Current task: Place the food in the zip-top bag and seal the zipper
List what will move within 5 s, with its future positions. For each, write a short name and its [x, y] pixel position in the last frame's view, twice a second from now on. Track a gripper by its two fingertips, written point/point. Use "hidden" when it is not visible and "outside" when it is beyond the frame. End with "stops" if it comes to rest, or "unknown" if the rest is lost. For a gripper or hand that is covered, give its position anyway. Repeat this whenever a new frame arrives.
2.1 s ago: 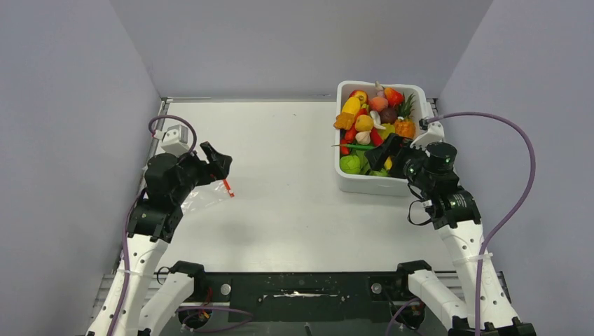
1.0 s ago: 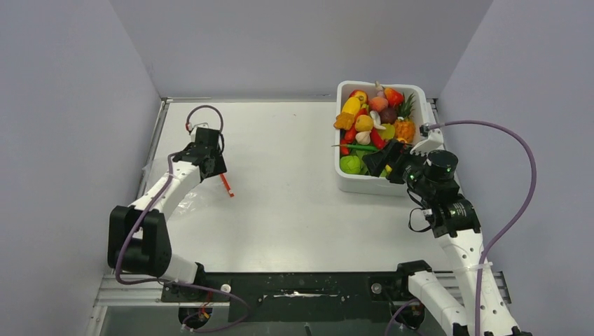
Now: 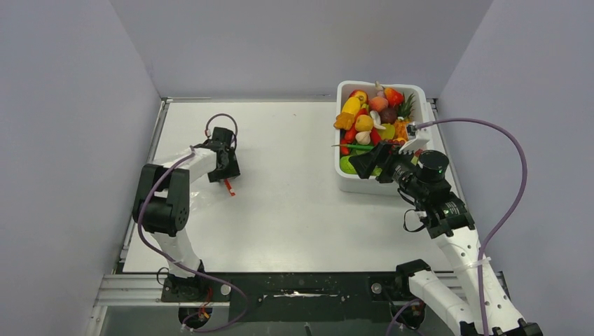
clear zip-top bag with red zipper: [188, 180] [206, 178] [225, 175] [235, 175] [252, 171] [257, 174] [259, 174] [261, 173] [266, 168] [275, 167] [277, 165]
robot's left gripper: [221, 180]/[233, 177] [242, 181]/[246, 180] [260, 188]/[260, 188] [263, 185]/[263, 185] [269, 186]/[269, 186] [271, 193]/[271, 193] [272, 193]/[272, 193] [264, 182]/[273, 182] [266, 176]/[277, 177] [259, 176]/[266, 176] [265, 168]/[272, 169]
robot's right gripper: [351, 157]/[373, 158] [350, 157]/[371, 158] [349, 157]/[370, 159] [340, 159]/[350, 161] [304, 168]/[311, 170] [285, 172]/[290, 175] [280, 174]/[280, 174] [276, 169]/[276, 169] [274, 162]/[274, 162] stops

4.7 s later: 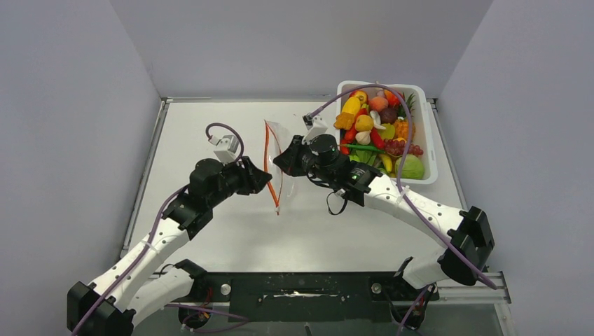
clear zip-top bag with red zipper: [279, 166] [275, 164] [269, 161] [258, 160] [248, 163] stops
robot's left gripper: [262, 174]/[270, 175] [266, 169]/[266, 169] [240, 153]/[240, 153] [237, 156]/[237, 156] [238, 166]/[238, 166] [240, 169]/[240, 169] stops
robot's right gripper: [276, 161]/[276, 161] [278, 160]/[278, 160] [305, 158]/[305, 158] [297, 159]/[309, 157] [330, 146]/[347, 144] [351, 155]/[373, 154] [343, 158]/[362, 156] [347, 161]/[361, 158] [355, 154]/[368, 153] [340, 163]/[358, 162] [346, 162]/[367, 162]

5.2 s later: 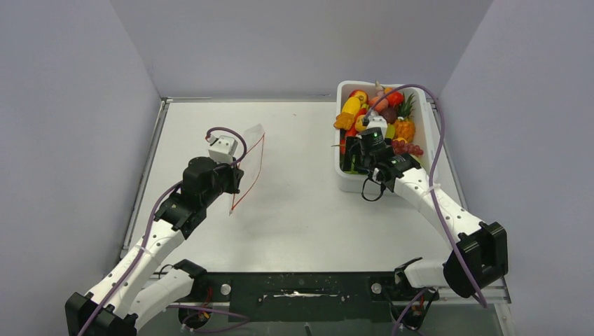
round green toy fruit: [353, 164] [353, 163] [355, 160] [348, 156] [305, 154] [269, 154] [263, 160] [272, 159] [256, 162] [266, 162] [276, 161]
robot's left gripper: [242, 171]/[242, 171] [242, 171]/[242, 171] [242, 171]/[242, 171] [242, 169]/[242, 169] [245, 166]/[245, 166] [247, 166]/[247, 166] [249, 169]/[249, 169] [250, 167]/[250, 167] [251, 168]/[251, 168] [252, 168]/[252, 168] [256, 166]/[256, 166]
robot's right gripper: [349, 163]/[370, 163] [355, 165]/[376, 166] [361, 163]/[378, 163] [348, 155]/[366, 155] [296, 151]/[310, 150] [267, 152]/[278, 152] [260, 157]/[272, 159] [270, 152]/[281, 154] [254, 160]/[264, 161] [265, 157]/[277, 160] [274, 160]/[287, 162]

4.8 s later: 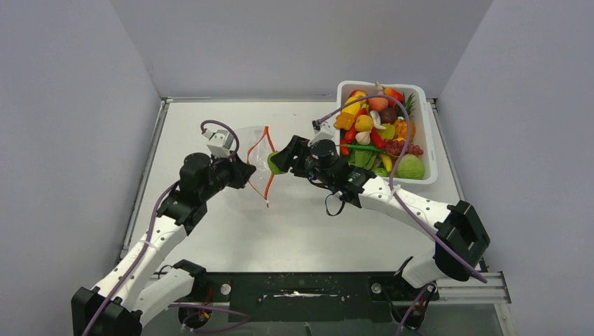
round green toy fruit: [278, 162] [272, 160] [257, 179] [248, 189] [249, 187] stops
robot's left gripper: [255, 166]/[255, 166] [257, 167]/[257, 167] [258, 168]/[258, 168] [253, 164]/[253, 164] [239, 145]/[239, 145] [249, 171]/[249, 171] stops
robot's right gripper: [275, 159]/[288, 162] [269, 156]/[282, 158] [266, 152]/[284, 154] [283, 151]/[294, 150] [328, 144]/[341, 142] [362, 137]/[376, 132] [368, 129]/[383, 127] [359, 133]/[374, 133] [359, 134]/[372, 133] [358, 135]/[370, 135] [361, 139]/[371, 138]

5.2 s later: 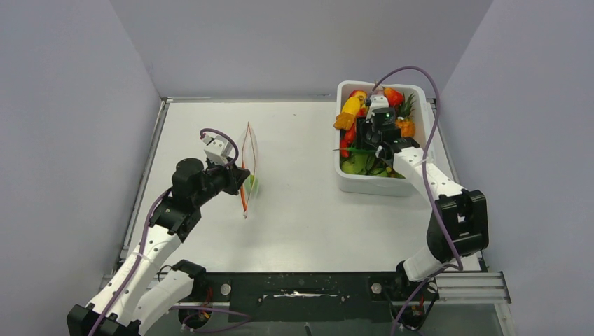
clear zip-top bag with red zipper: [250, 172] [250, 172] [250, 172] [249, 171] [249, 170] [249, 169] [249, 169] [249, 171] [247, 161] [244, 156] [243, 157]
toy garlic bulb: hidden hidden [288, 146] [263, 152] [250, 157] [254, 160] [250, 171] [245, 192] [245, 180] [248, 172] [245, 176]
robot's left gripper: [249, 171]/[249, 171] [249, 171]/[249, 171] [248, 171]/[248, 171] [248, 171]/[248, 171] [248, 170]/[248, 170] [247, 170]/[247, 170] [247, 170]/[247, 170] [247, 170]/[247, 170] [246, 161]/[246, 161] [245, 157]/[245, 157] [246, 156]/[246, 156]
robot's right gripper: [359, 139]/[370, 138] [337, 137]/[348, 134] [285, 147]/[294, 141] [250, 158]/[257, 152] [248, 156]/[256, 151] [253, 156]/[263, 152] [245, 153]/[260, 147] [260, 160]/[274, 155] [254, 188]/[270, 178] [258, 173]/[270, 168] [256, 164]/[263, 162]

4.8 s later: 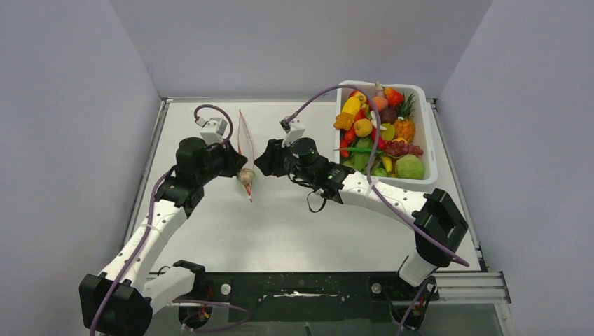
clear zip-top bag with red zipper: [243, 158] [243, 155] [247, 156] [249, 155] [252, 150] [255, 151] [258, 153] [260, 159] [258, 162] stops
round green toy fruit: [244, 177] [244, 175] [245, 175] [246, 175] [249, 173] [253, 172] [257, 172] [254, 173] [249, 176] hidden hidden
toy garlic bulb: [246, 176] [244, 175] [245, 176] [247, 175] [250, 165] [253, 171] [256, 179] [251, 184] [246, 186] stops
robot's left gripper: [246, 158]/[246, 158] [247, 155]/[247, 155] [249, 156]/[249, 156] [249, 157]/[249, 157] [242, 150]/[242, 150] [227, 124]/[227, 124] [246, 142]/[246, 142] [247, 150]/[247, 150] [242, 142]/[242, 142] [257, 161]/[257, 161] [261, 163]/[261, 163]
robot's right gripper: [257, 161]/[265, 159] [256, 158]/[263, 157] [258, 152]/[265, 150] [254, 154]/[258, 154] [268, 151]/[268, 151] [273, 140]/[273, 140] [269, 150]/[269, 150] [284, 170]/[284, 170] [277, 169]/[277, 169] [285, 170]/[295, 169] [325, 141]/[341, 138]

